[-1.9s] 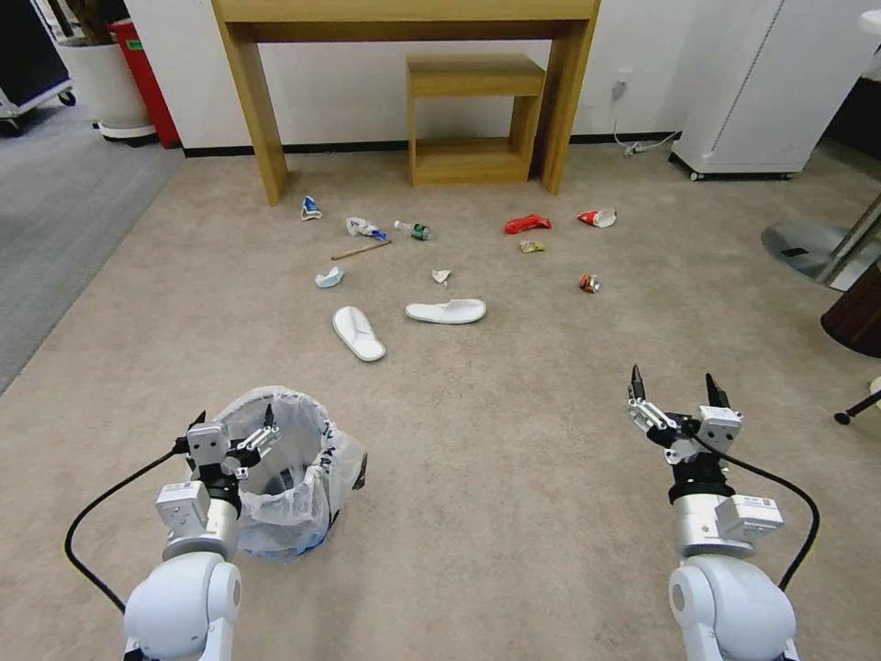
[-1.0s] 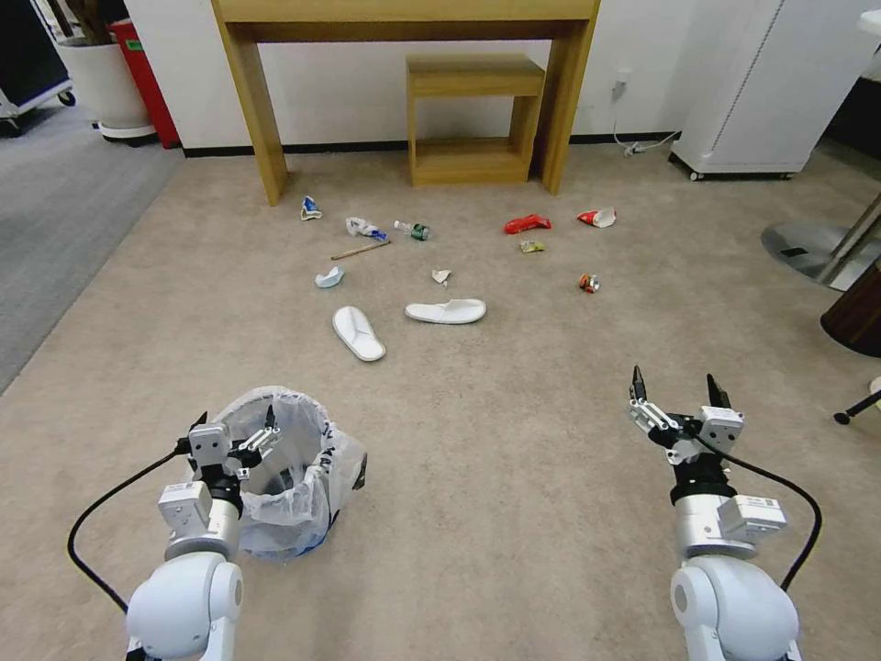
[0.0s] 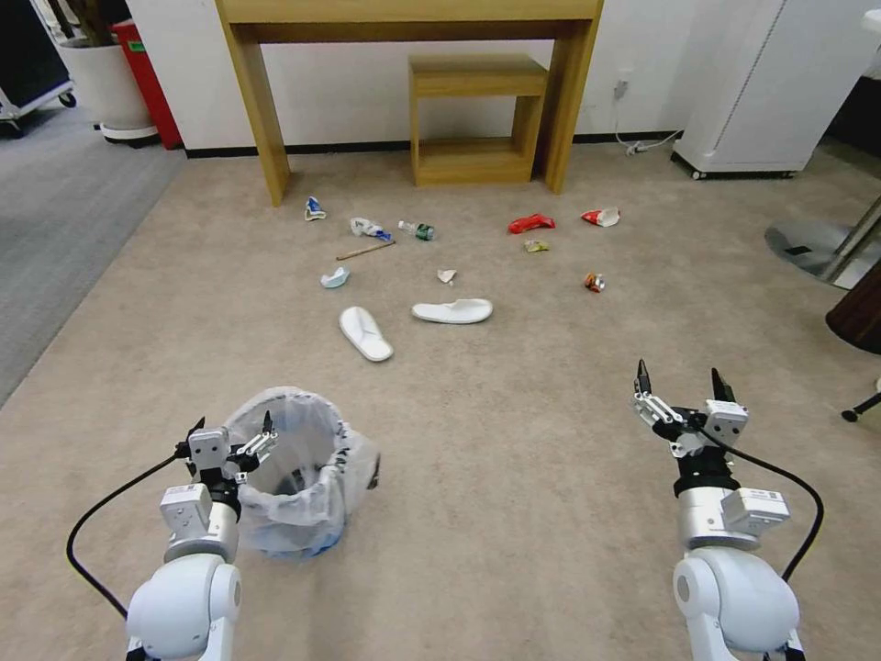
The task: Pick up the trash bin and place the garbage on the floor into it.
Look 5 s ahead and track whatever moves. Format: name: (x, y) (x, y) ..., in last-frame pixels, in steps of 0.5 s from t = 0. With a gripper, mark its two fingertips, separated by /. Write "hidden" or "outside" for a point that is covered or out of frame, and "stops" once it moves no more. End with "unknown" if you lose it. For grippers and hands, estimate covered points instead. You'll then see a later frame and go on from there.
trash bin with plastic liner: (293, 474) (365, 472) (358, 474) (355, 478) (354, 493) (354, 499) (355, 501) (355, 501) (355, 501) (358, 502) (365, 509)
white slipper: (453, 311) (498, 313) (493, 313) (493, 314) (495, 320) stops
white slipper: (366, 333) (413, 335) (409, 335) (407, 336) (408, 343) stops
robot's left gripper: (205, 424)/(271, 415) (204, 427)/(270, 418) (210, 427)/(276, 418) (216, 426)/(281, 418) (219, 430)/(284, 421) (230, 429)/(294, 420) (238, 442)/(301, 430) (255, 484)/(316, 470) (264, 493)/(322, 479) (274, 500)/(329, 487) (293, 499)/(327, 491)
robot's right gripper: (717, 373)/(644, 363) (713, 372)/(640, 363) (709, 371)/(637, 364) (713, 370)/(639, 362) (717, 368)/(643, 360) (718, 368)/(645, 360) (717, 368)/(644, 360) (719, 369)/(647, 360) (733, 372)/(660, 362) (737, 374)/(664, 363) (741, 373)/(667, 361)

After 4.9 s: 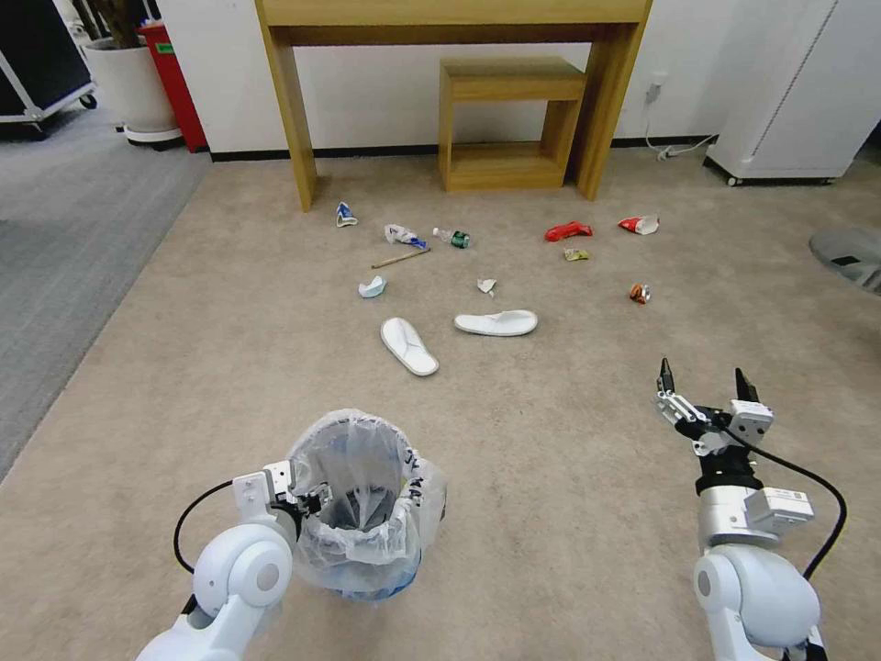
trash bin with plastic liner: (362, 504) (377, 527) (373, 513) (349, 496) (318, 486) (304, 489) (287, 486) (277, 482) (276, 482) (273, 482) (268, 482)
white slipper: (496, 324) (498, 325) (496, 324) (496, 324) (496, 324) (496, 324) (496, 324) (496, 324) (496, 325) (497, 331) (498, 342)
white slipper: (409, 347) (412, 348) (410, 347) (409, 347) (409, 347) (409, 347) (409, 347) (409, 347) (409, 348) (408, 356) (407, 368)
robot's left gripper: (289, 499)/(328, 489) (313, 506)/(321, 504) (314, 509)/(315, 509) (283, 490)/(284, 490) (245, 466)/(245, 465) (234, 471)/(234, 471) (216, 469)/(216, 469) (198, 468)/(198, 468) (206, 469)/(206, 469) stops

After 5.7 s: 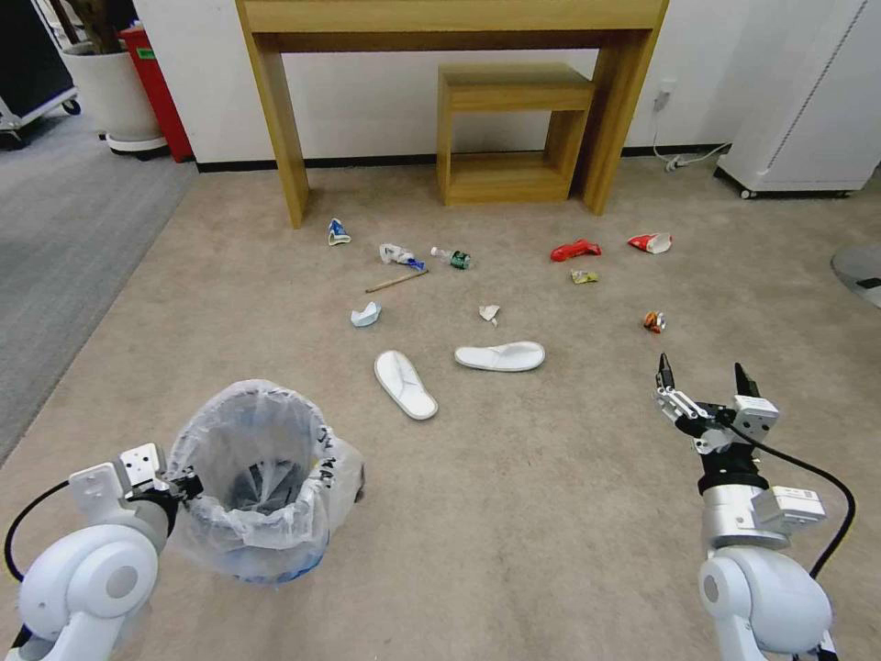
trash bin with plastic liner: (262, 482) (246, 481) (231, 479) stops
white slipper: (501, 357) (504, 370) (507, 383) (509, 397) (511, 408) (514, 420) (515, 430) (516, 439) (517, 445) (518, 451) (519, 457)
white slipper: (406, 386) (406, 400) (406, 415) (404, 430) (403, 443) (404, 458) (404, 470) (402, 480) (402, 488) (401, 495) (401, 503)
robot's left gripper: (190, 470)/(190, 470) (172, 473)/(173, 473) (159, 474)/(159, 474) (159, 476)/(160, 475) (163, 475)/(164, 474) (161, 473)/(162, 473) (162, 475)/(162, 474) (162, 475)/(162, 475) (160, 475)/(161, 475) (161, 478)/(162, 477) (166, 479)/(166, 479)
robot's right gripper: (741, 368)/(666, 357) (740, 367)/(666, 355) (741, 366)/(667, 354) (739, 367)/(666, 355) (738, 367)/(666, 355) (735, 367)/(663, 355) (736, 366)/(664, 355) (736, 364)/(663, 352) (731, 365)/(659, 354) (727, 364)/(656, 353) (676, 368)/(615, 358)

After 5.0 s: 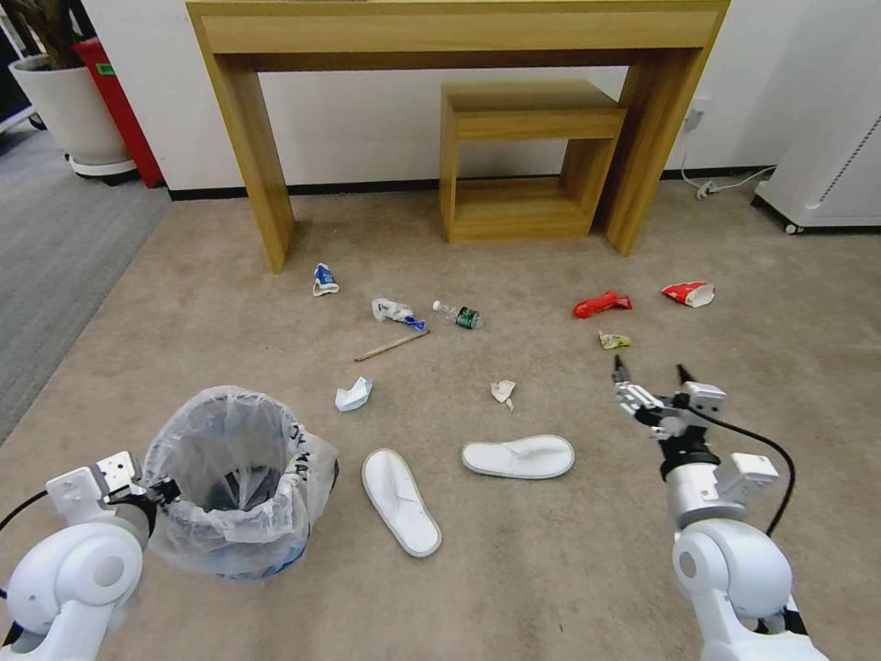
trash bin with plastic liner: (237, 482) (249, 482) (254, 483) (257, 488) (259, 494) (261, 500) (267, 501) (275, 502) (285, 501) stops
robot's left gripper: (166, 479)/(166, 479) (181, 478)/(182, 477) (184, 479)/(184, 479) (189, 481)/(189, 481) (187, 489)/(188, 488) (192, 496)/(193, 496) (197, 497)/(198, 497) (209, 497)/(210, 496) (219, 496)/(220, 496) stops
robot's right gripper: (676, 368)/(615, 358) (625, 407)/(580, 382) (618, 444)/(582, 409) (611, 452)/(576, 417) (593, 462)/(563, 425) (563, 468)/(535, 433) (560, 460)/(533, 430) (553, 462)/(527, 438) (542, 461)/(522, 445) (535, 459)/(523, 450) (523, 460)/(523, 460)

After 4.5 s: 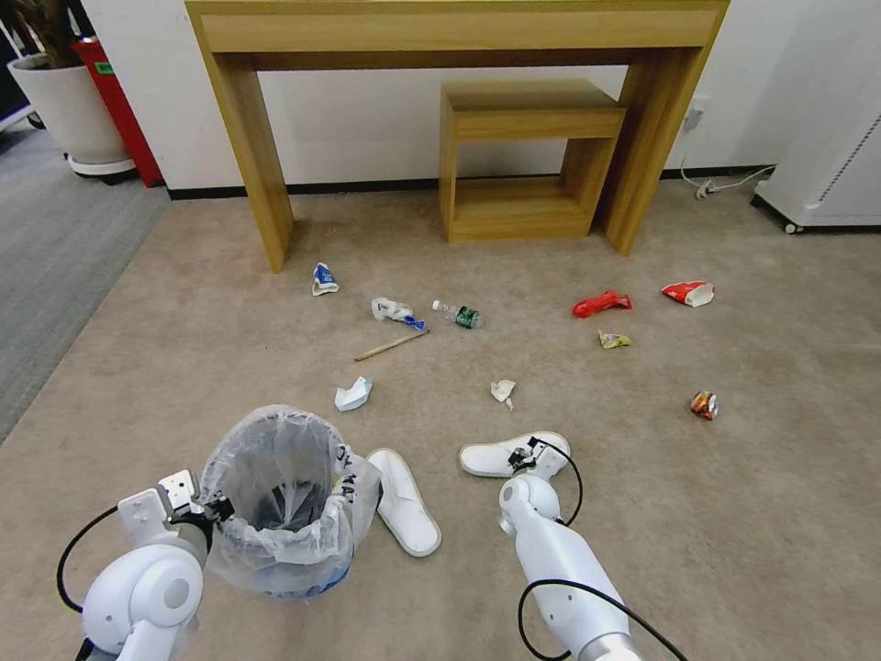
trash bin with plastic liner: (286, 501) (290, 499) (289, 497) (290, 493) (295, 488) (301, 481) (299, 475) (295, 471) (292, 467) (289, 467) (276, 468)
white slipper: (515, 456) (513, 460) (499, 437) (496, 362) (425, 313) (312, 348) (277, 374) (264, 392) (259, 418) (280, 466) (265, 468)
robot's left gripper: (219, 495)/(220, 495) (224, 492)/(225, 492) (222, 491)/(222, 490) (226, 483)/(227, 483) (229, 477)/(229, 477) (237, 464)/(238, 464) (228, 456)/(229, 456) (224, 455)/(224, 455) (230, 455)/(230, 455) (227, 458)/(227, 458) (207, 460)/(207, 459)
robot's right gripper: (535, 459)/(523, 450) (523, 460)/(523, 460) (518, 444)/(518, 444) (512, 353)/(512, 353) (447, 303)/(447, 303) (319, 345)/(319, 345) (258, 370)/(257, 371) (263, 393)/(263, 393) (266, 397)/(262, 407) (277, 362)/(252, 406) (451, 320)/(402, 349)

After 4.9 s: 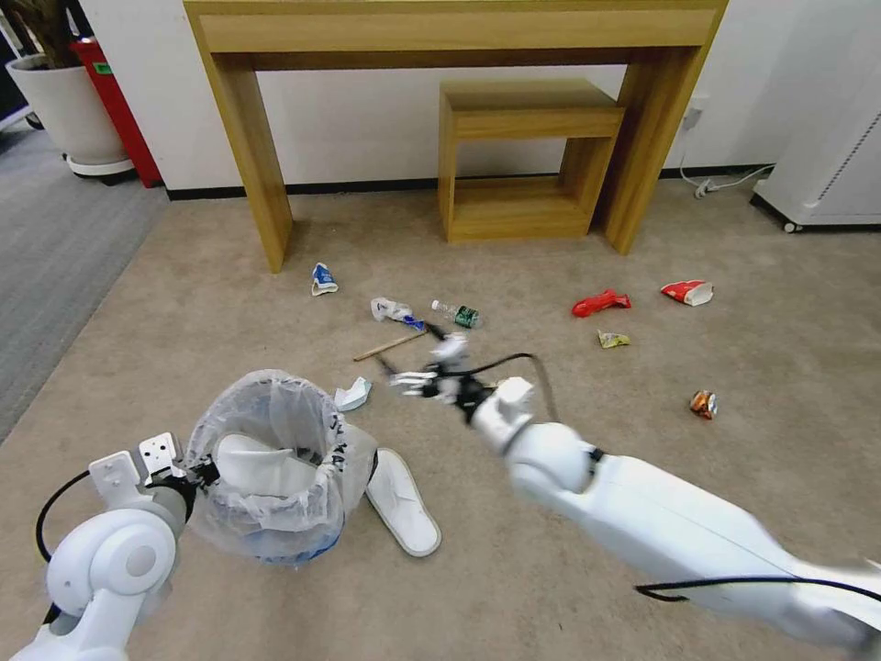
trash bin with plastic liner: (277, 467) (270, 471) (259, 477) (268, 472) (275, 470) stops
white slipper: (266, 467) (258, 473) (247, 478) (256, 473) (263, 470) (263, 468) (266, 467) (264, 467) (262, 470) (267, 472) (270, 470)
white slipper: (401, 503) (401, 503) (401, 503) (401, 503) (401, 503) (401, 503) (401, 503) (402, 503) (405, 475) (403, 376) (370, 306)
robot's left gripper: (209, 459)/(210, 459) (204, 463)/(205, 463) (189, 471)/(190, 471) (200, 466)/(201, 465) (209, 465)/(209, 464) stops
robot's right gripper: (413, 323)/(365, 355) (527, 314)/(475, 337) (520, 400)/(471, 416) (476, 455)/(431, 472) (416, 474)/(372, 497) (415, 475)/(373, 496) (408, 482)/(379, 497) (395, 488)/(390, 491) (399, 475)/(399, 475) (435, 366)/(435, 366) (360, 312)/(360, 313)

